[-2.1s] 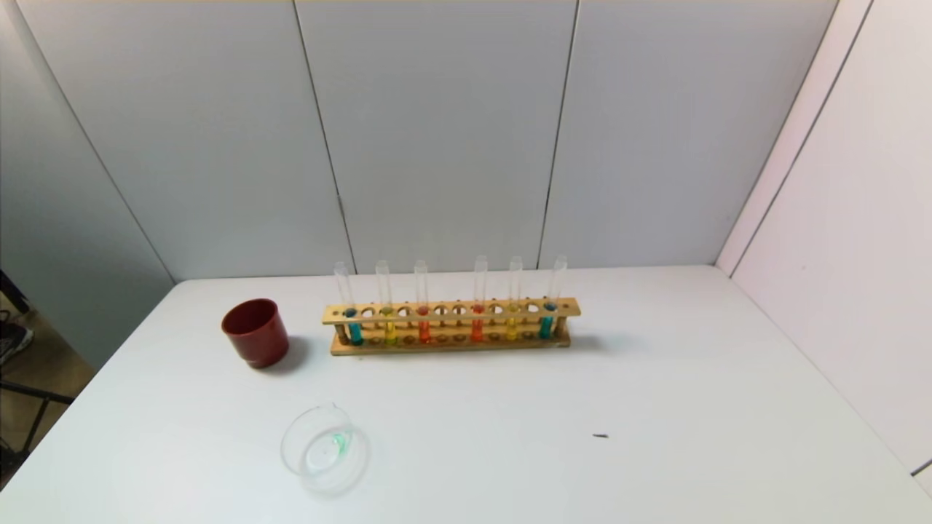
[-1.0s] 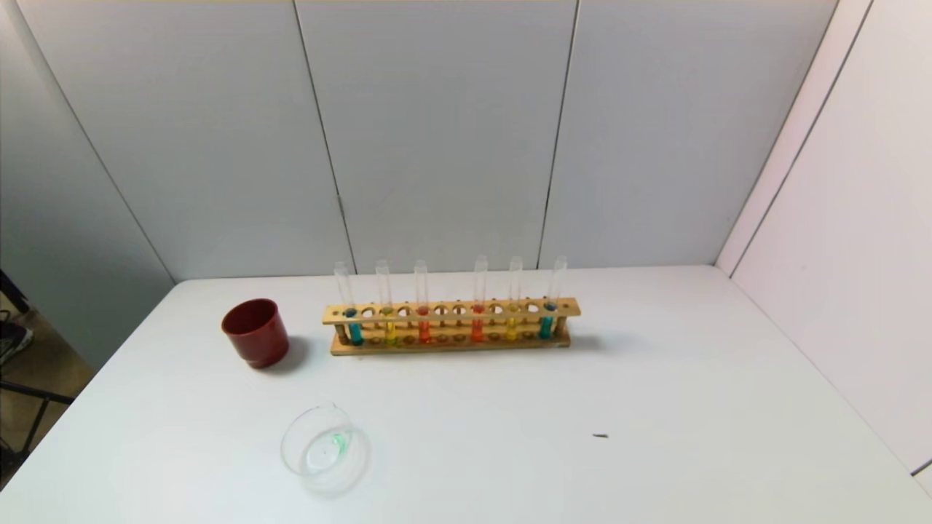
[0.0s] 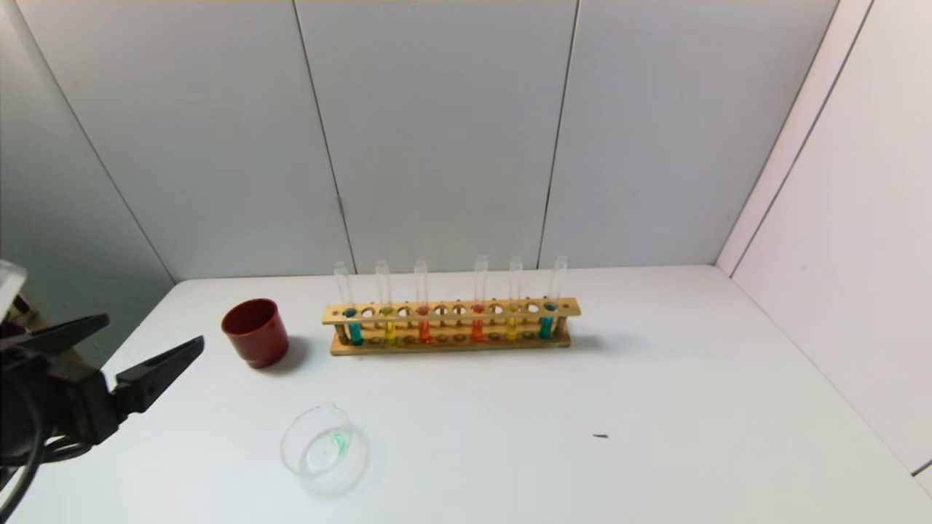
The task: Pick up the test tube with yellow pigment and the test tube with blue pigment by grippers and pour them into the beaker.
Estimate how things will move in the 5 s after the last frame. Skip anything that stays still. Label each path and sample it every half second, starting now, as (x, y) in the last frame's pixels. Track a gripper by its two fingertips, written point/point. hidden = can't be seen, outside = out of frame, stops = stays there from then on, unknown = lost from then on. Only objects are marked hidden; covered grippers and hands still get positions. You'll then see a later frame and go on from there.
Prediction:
test tube with blue pigment: (348, 304) (348, 304) (348, 304) (348, 304) (348, 304) (348, 304) (348, 304) (344, 299) (338, 279) (320, 258) (304, 238)
robot's left gripper: (102, 333)/(189, 352) (223, 288)/(296, 306) (285, 279)/(349, 290) (304, 279)/(363, 286) (315, 281)/(370, 285) (334, 280)/(353, 281) (339, 280)/(348, 281) (334, 273)/(344, 273) (330, 252)/(340, 253) (317, 229)/(327, 229) (303, 202)/(315, 203)

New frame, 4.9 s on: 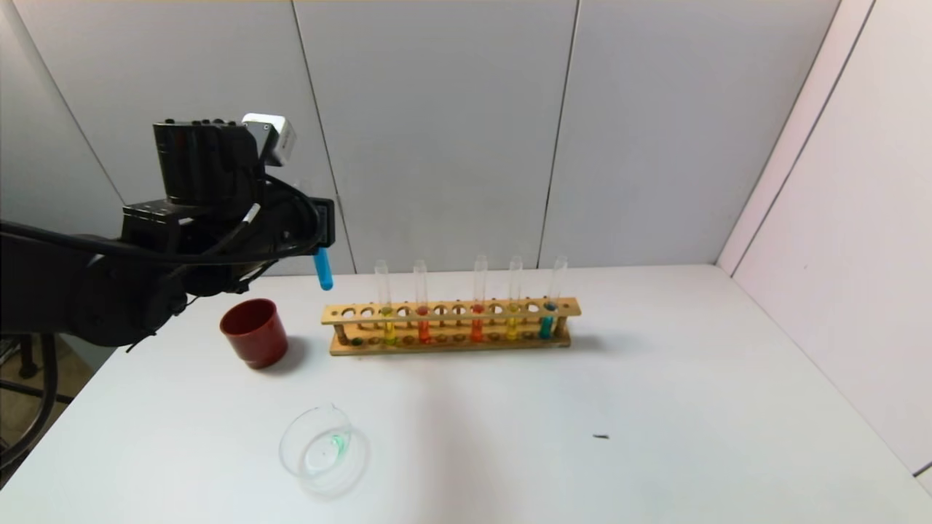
test tube with blue pigment: (315, 234) (273, 250) (218, 304) (188, 354) (175, 394) (190, 425) (211, 454) (220, 476) (222, 486) (219, 477) (217, 470)
robot's left gripper: (310, 204)/(321, 205) (274, 215)/(287, 216) (220, 271)/(234, 274) (189, 328)/(204, 334) (199, 352)/(212, 359) (214, 389)/(225, 398) (252, 418)/(260, 429) (262, 454)/(267, 466) (265, 456)/(270, 469) (265, 445)/(268, 458) (263, 443)/(266, 455)

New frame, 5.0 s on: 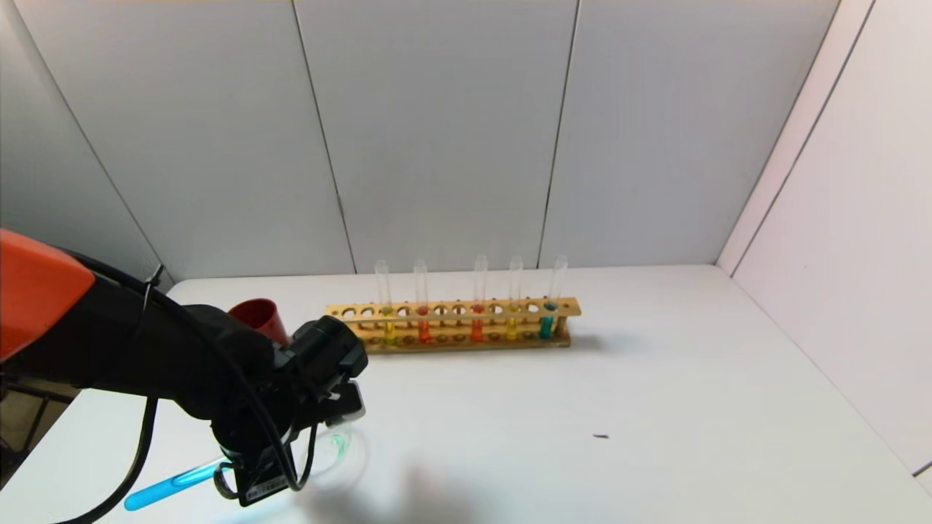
test tube with blue pigment: (217, 470) (212, 467) (204, 462) (215, 452) (222, 446) (229, 444) (234, 444) (224, 427) (207, 403) (191, 378) (192, 331)
robot's left gripper: (263, 443)/(266, 455) (257, 446)/(258, 460) (248, 445)/(248, 459) (256, 438)/(257, 452) (263, 435)/(263, 448) (267, 436)/(267, 450) (270, 443)/(270, 456) (275, 428)/(275, 441) (272, 396)/(277, 408) (235, 332)/(244, 341) (216, 285)/(228, 291)

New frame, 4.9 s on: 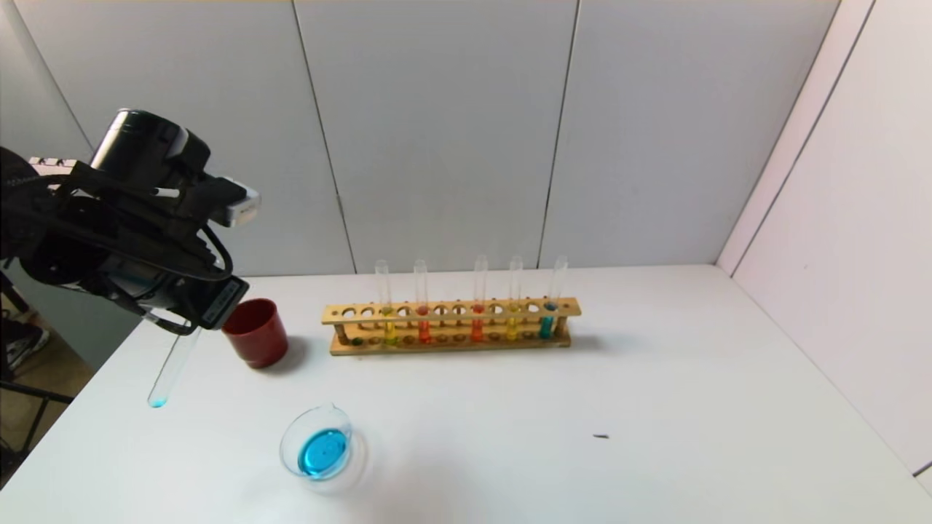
test tube with blue pigment: (188, 336) (215, 297) (236, 277) (248, 268) (254, 283) (258, 300) (261, 307) (261, 307) hidden hidden (261, 307)
robot's left gripper: (217, 291)/(229, 297) (233, 256)/(244, 260) (248, 242)/(258, 245) (257, 232)/(267, 235) (263, 252)/(272, 254) (265, 272)/(275, 274) (251, 272)/(286, 279) (227, 258)/(295, 273) (232, 281)/(314, 285) (279, 284)/(356, 284) (322, 285)/(391, 284)

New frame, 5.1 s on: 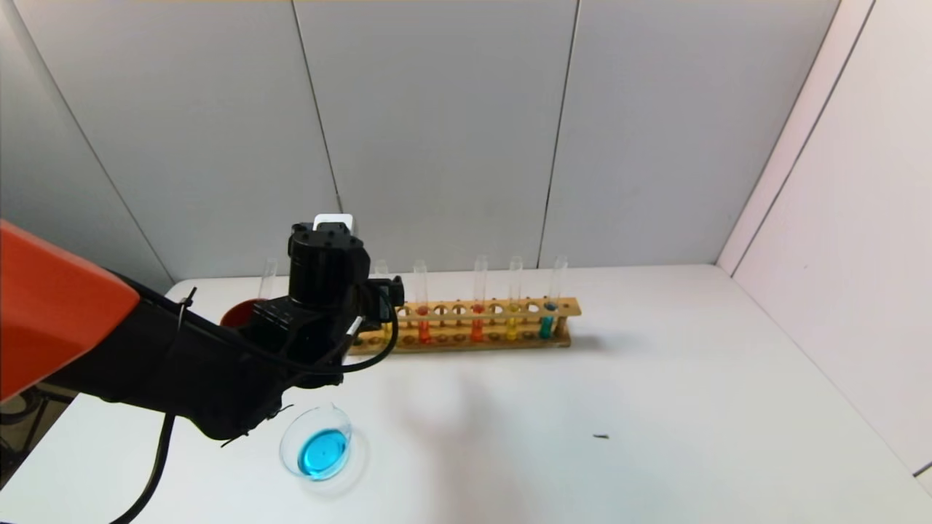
test tube with yellow pigment: (386, 303) (386, 303) (386, 303) (386, 303) (386, 303) (384, 289) (382, 274) (379, 256) (356, 242) (280, 261) (144, 328)
robot's left gripper: (329, 283)/(397, 282) (345, 278)/(408, 276) (349, 278)/(409, 276) (359, 279)/(405, 278) (380, 279)/(389, 279) (379, 275)/(389, 275) (378, 256)/(388, 257) (376, 231)/(387, 231) (369, 205)/(380, 205) (289, 219)/(304, 220) (146, 276)/(165, 279)

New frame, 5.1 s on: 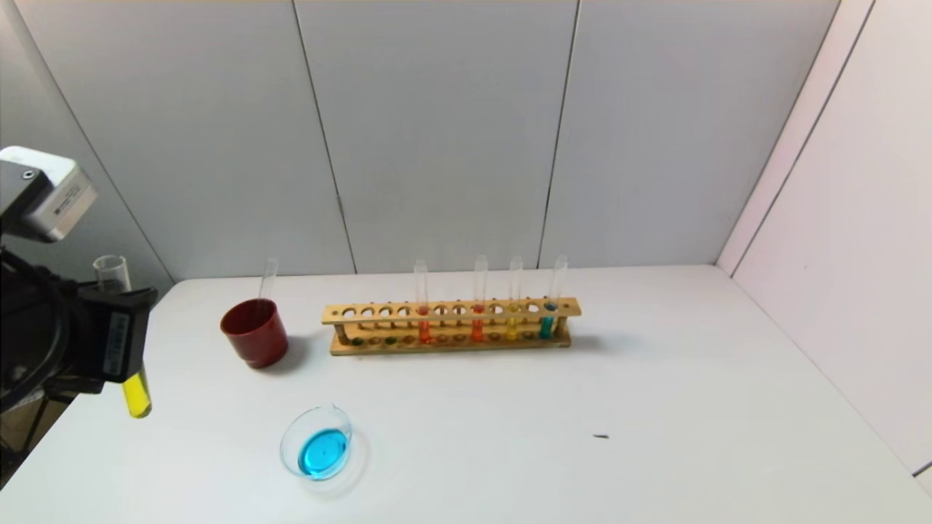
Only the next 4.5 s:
test tube with yellow pigment: (125, 338) (68, 409) (93, 431) (125, 449) (181, 448) (213, 457) (220, 463) (216, 466) (220, 456) (216, 450)
robot's left gripper: (134, 288)/(153, 292) (81, 355)/(100, 361) (106, 399)/(121, 408) (163, 410)/(173, 420) (221, 413)/(229, 424) (256, 426)/(262, 438) (256, 442)/(259, 454) (260, 444)/(262, 457) (265, 437)/(266, 450) (259, 433)/(260, 447)

